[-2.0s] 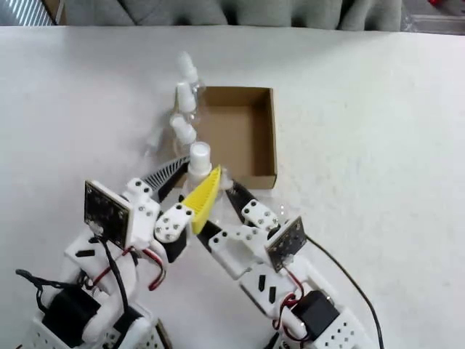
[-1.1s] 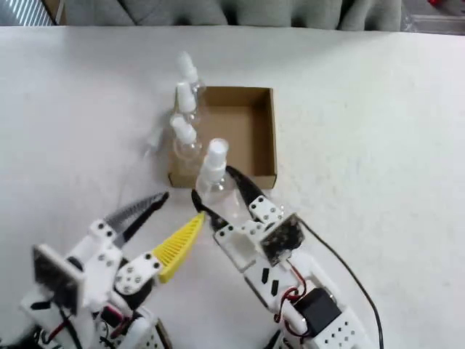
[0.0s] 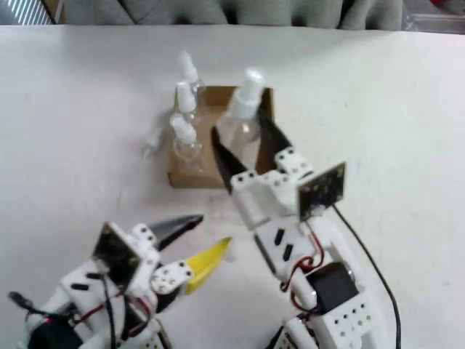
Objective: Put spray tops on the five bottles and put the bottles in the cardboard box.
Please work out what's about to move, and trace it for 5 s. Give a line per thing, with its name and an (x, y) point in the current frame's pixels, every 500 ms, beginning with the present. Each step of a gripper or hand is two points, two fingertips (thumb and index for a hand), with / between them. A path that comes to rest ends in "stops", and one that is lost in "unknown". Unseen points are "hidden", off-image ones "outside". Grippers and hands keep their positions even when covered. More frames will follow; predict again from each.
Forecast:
clear bottle with white spray top: (241, 121) (213, 131) (209, 147) (213, 151) (233, 137) (257, 119) (263, 105) (253, 93) (249, 85) (254, 82) (259, 87)
left gripper: (203, 216)/(231, 238) (217, 204)/(227, 215) (205, 195)/(212, 202) (203, 193)/(210, 200) (172, 185)/(178, 190) (133, 176)/(138, 179) (105, 181)/(110, 183) (102, 186)/(107, 187) stops
right gripper: (214, 127)/(257, 106) (179, 140)/(224, 113) (181, 153)/(228, 130) (187, 156)/(234, 136) (208, 139)/(253, 123) (234, 117)/(275, 106) (242, 103)/(278, 93) (233, 92)/(267, 84) (231, 82)/(263, 76) (237, 78)/(267, 73) (243, 79)/(272, 76)
human hand: outside outside outside outside outside outside outside outside outside (307, 316)/(275, 336) (324, 314)/(291, 318)

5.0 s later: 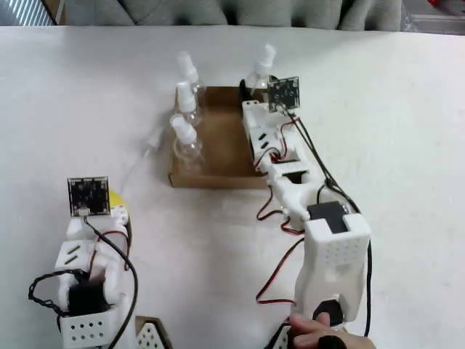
clear bottle with white spray top: (259, 87) (259, 88) (260, 88) (257, 91) (254, 89) (254, 87) (258, 91) (259, 92) stops
right gripper: (243, 79)/(272, 76) (243, 80)/(272, 77) (243, 82)/(272, 78) (241, 84)/(269, 79) (239, 83)/(267, 78) (238, 82)/(267, 76) (242, 83)/(271, 79) (243, 84)/(272, 79) (242, 85)/(274, 80) (242, 88)/(278, 81) (242, 90)/(281, 81)
human hand: (324, 314)/(291, 318) (322, 320)/(292, 315) (314, 333)/(287, 324) (307, 342)/(281, 335) outside (307, 346)/(281, 340) (297, 345)/(301, 323) (314, 343)/(298, 331) (314, 343)/(291, 337) (309, 344)/(284, 342) (304, 345)/(278, 346)

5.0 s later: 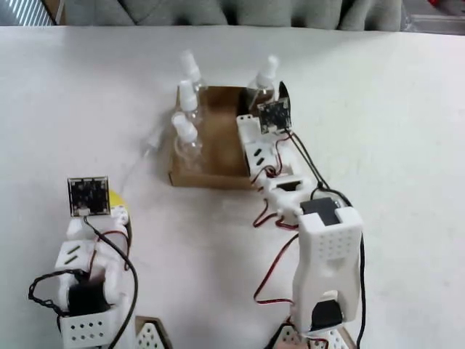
right gripper: (242, 90)/(281, 81) (242, 92)/(289, 84) (243, 93)/(298, 86) (245, 93)/(299, 86) (244, 94)/(298, 87) (242, 96)/(297, 88) (245, 103)/(296, 95) (264, 127)/(299, 122) (283, 151)/(301, 149) (276, 174)/(284, 173) (230, 195)/(237, 192)

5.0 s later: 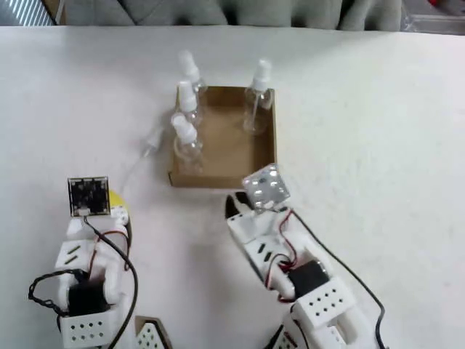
clear bottle without top: (253, 212) (253, 212) (263, 225) (274, 238) (274, 237) (267, 227) (264, 219) (266, 218) (267, 219) (271, 229) (304, 231)
right gripper: (230, 195)/(237, 192) (211, 196)/(219, 192) (237, 202)/(247, 198) (264, 208)/(275, 204) (280, 210)/(292, 208) (290, 210)/(304, 210) (290, 206)/(304, 206) (281, 201)/(296, 203) (282, 203)/(298, 208) (290, 205)/(306, 210) (317, 202)/(333, 206)

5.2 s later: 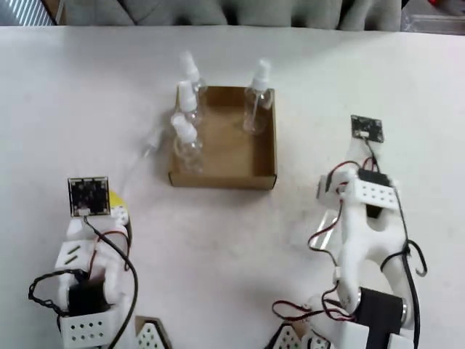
clear bottle without top: (325, 228) hidden hidden hidden (366, 217) hidden hidden hidden hidden hidden hidden
left gripper: (102, 186)/(107, 188) (102, 186)/(107, 188) (102, 186)/(107, 188) (102, 186)/(107, 188) (102, 187)/(107, 188) (106, 190)/(111, 191) (112, 194)/(118, 196) (116, 197)/(121, 198) stops
right gripper: (332, 199)/(349, 202) (357, 198)/(375, 195) (358, 194)/(378, 189) (361, 195)/(381, 191) (360, 197)/(382, 200) (358, 196)/(381, 204) (355, 194)/(380, 203) (352, 191)/(379, 201) (349, 190)/(379, 198) (346, 193)/(379, 199) (346, 195)/(379, 201)

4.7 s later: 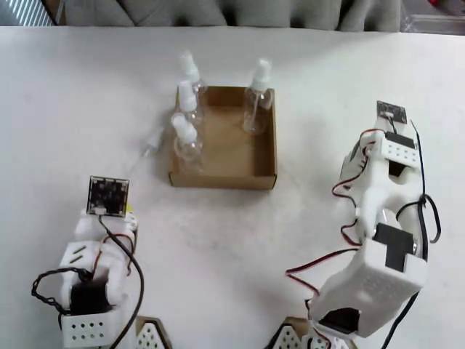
clear bottle without top: hidden hidden hidden hidden (362, 203) (360, 203) (359, 203) (357, 202) (353, 201) (350, 200) (354, 197)
right gripper: (346, 195)/(379, 201) (346, 195)/(379, 201) (346, 195)/(379, 201) (344, 194)/(378, 201) (343, 195)/(378, 201) (341, 196)/(376, 203) (340, 198)/(375, 205) (339, 200)/(373, 207) (337, 200)/(368, 206) (335, 200)/(364, 205) (340, 196)/(369, 201)

